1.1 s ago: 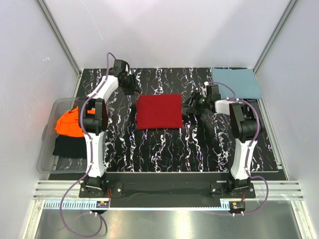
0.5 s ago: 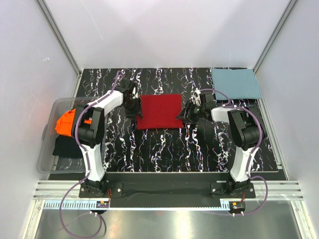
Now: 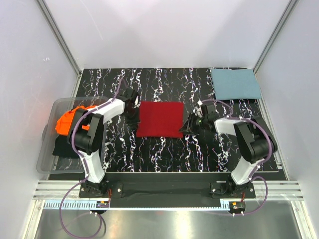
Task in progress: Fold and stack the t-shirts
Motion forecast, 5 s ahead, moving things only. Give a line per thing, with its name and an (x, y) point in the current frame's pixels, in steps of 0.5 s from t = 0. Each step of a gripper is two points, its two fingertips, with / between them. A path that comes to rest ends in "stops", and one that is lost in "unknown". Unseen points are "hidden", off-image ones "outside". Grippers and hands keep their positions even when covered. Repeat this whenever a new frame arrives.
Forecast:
folded red t-shirt: (160, 119) (159, 120) (159, 120) (159, 120) (159, 120) (159, 120) (159, 120) (159, 120) (170, 114) (186, 106) (211, 94)
left gripper: (140, 123)/(134, 125) (138, 121)/(133, 123) (137, 120)/(132, 121) (138, 122)/(133, 124) (138, 124)/(133, 126) (138, 124)/(133, 126) (138, 123)/(133, 125) (134, 111)/(130, 113) (134, 116)/(130, 118) (135, 120)/(131, 122) (136, 121)/(132, 123)
right gripper: (179, 131)/(186, 134) (178, 117)/(186, 122) (178, 104)/(186, 110) (176, 105)/(185, 110) (175, 106)/(184, 110) (174, 109)/(183, 110) (177, 111)/(182, 112) (179, 112)/(182, 113) (187, 103)/(190, 104) (200, 94)/(203, 96) (221, 84)/(224, 85)

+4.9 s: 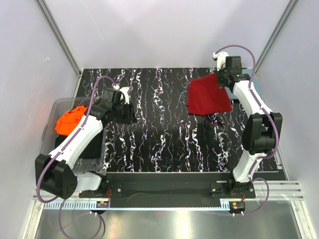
folded red t-shirt: (208, 96) (221, 86) (225, 83) (227, 81) (230, 81) (231, 83) stops
left gripper: (136, 121)/(132, 123) (137, 122)/(133, 124) (137, 123)/(133, 124) (137, 123)/(133, 124) (137, 123)/(133, 125) (137, 124)/(133, 125) (137, 124)/(133, 125) (138, 120)/(134, 121) (138, 117)/(131, 123) (137, 116)/(126, 127) (137, 116)/(124, 129)
right gripper: (219, 86)/(222, 87) (230, 76)/(233, 77) (236, 72)/(238, 73) (238, 70)/(241, 72) (243, 71)/(245, 73) (246, 74)/(248, 76) (246, 73)/(251, 75) (243, 74)/(251, 79) (232, 86)/(243, 93) (220, 101)/(232, 111) (213, 110)/(226, 121)

